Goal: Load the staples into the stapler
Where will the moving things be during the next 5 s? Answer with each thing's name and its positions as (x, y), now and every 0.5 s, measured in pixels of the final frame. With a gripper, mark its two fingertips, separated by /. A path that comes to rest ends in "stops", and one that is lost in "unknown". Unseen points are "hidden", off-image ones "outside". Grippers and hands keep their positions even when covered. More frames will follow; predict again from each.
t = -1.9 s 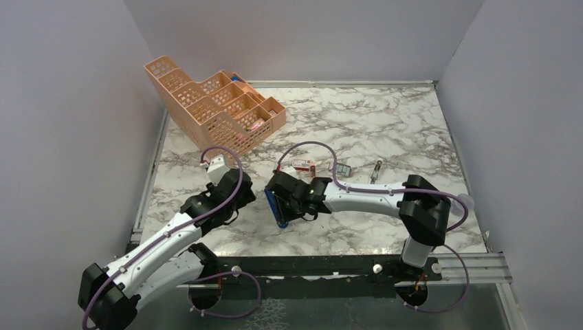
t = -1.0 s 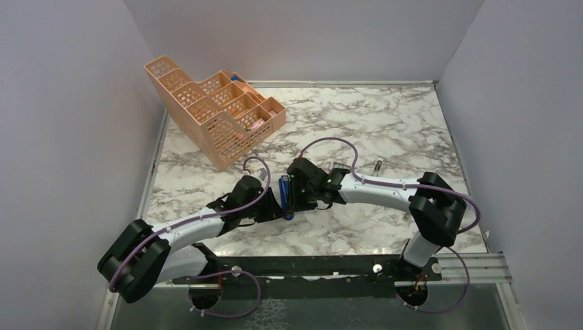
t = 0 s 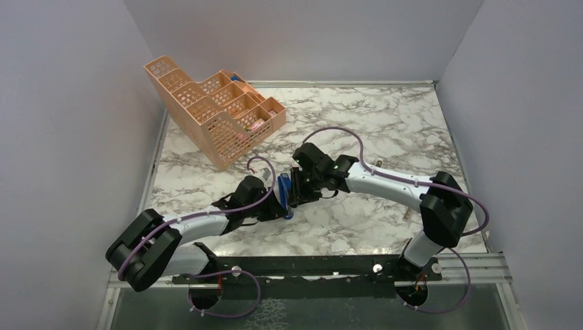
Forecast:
blue and black stapler: (286, 195) (288, 189) (290, 191) (291, 191) (290, 191) (289, 191) (288, 186) (287, 179) (285, 176) stops
robot's right gripper: (290, 202)/(297, 202) (296, 167)/(302, 167) (289, 143)/(300, 141) (293, 187)/(310, 183) (286, 209)/(296, 207) (291, 197)/(298, 197) (294, 163)/(301, 162) (286, 142)/(292, 142) (280, 137)/(286, 136) (277, 144)/(285, 143) (280, 160)/(287, 158)

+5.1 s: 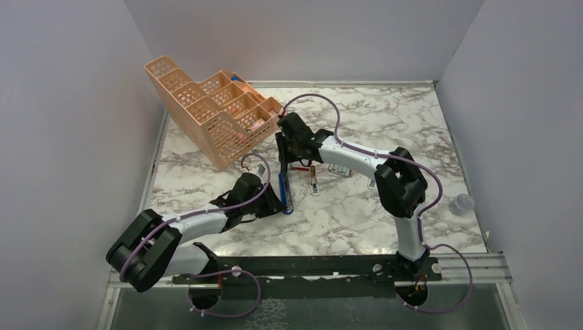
robot's left gripper: (280, 209)/(285, 208) (270, 211)/(277, 209) (262, 208)/(274, 205) (268, 187)/(281, 186) (273, 175)/(286, 176) (273, 176)/(287, 177) (274, 175)/(287, 176) (274, 175)/(288, 176) stops
robot's right gripper: (280, 159)/(287, 158) (280, 161)/(288, 159) (280, 159)/(295, 156) (333, 149)/(343, 151) (348, 156)/(352, 156) (344, 160)/(349, 161) (343, 163)/(347, 163) (343, 169)/(346, 169) (340, 163)/(346, 164) (339, 170)/(344, 171) (340, 175)/(345, 177)

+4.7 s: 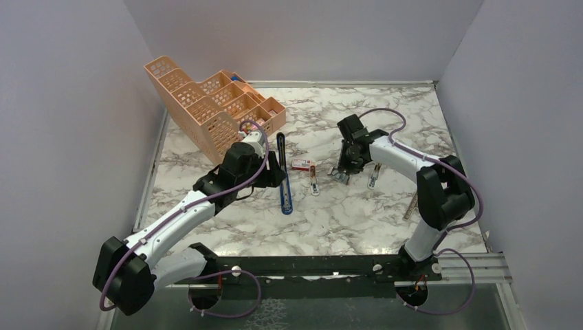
silver staple strip: (343, 177) (343, 177) (343, 177) (343, 177) (343, 177) (341, 180) (334, 194) (329, 202) (328, 204) (328, 204) hidden
robot's left gripper: (271, 174)/(285, 175) (268, 173)/(283, 174) (267, 173)/(283, 174) (267, 173)/(282, 174) (267, 173)/(282, 174) (267, 173)/(283, 174) (267, 174)/(283, 175) (268, 174)/(283, 175) (268, 174)/(283, 176) (265, 174)/(281, 175) (243, 165)/(261, 163)
robot's right gripper: (340, 171)/(345, 173) (341, 175)/(346, 177) (343, 172)/(347, 174) (342, 172)/(347, 174) (343, 173)/(346, 174) (344, 169)/(347, 170) (331, 185)/(335, 186) (327, 200)/(333, 200) (326, 201)/(330, 200) (320, 195)/(323, 194) (293, 182)/(296, 182)

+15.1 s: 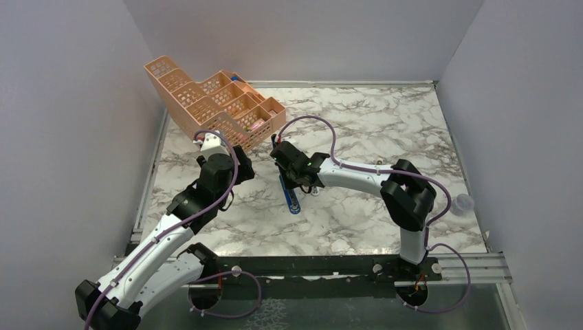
robot's right gripper: (286, 184)/(288, 183) (287, 185)/(289, 184) (287, 187)/(291, 185) (286, 180)/(294, 178) (322, 160)/(332, 161) (333, 169)/(337, 169) (333, 173)/(339, 173) (332, 173)/(339, 174) (333, 171)/(342, 172) (331, 169)/(339, 171) (332, 168)/(337, 169)

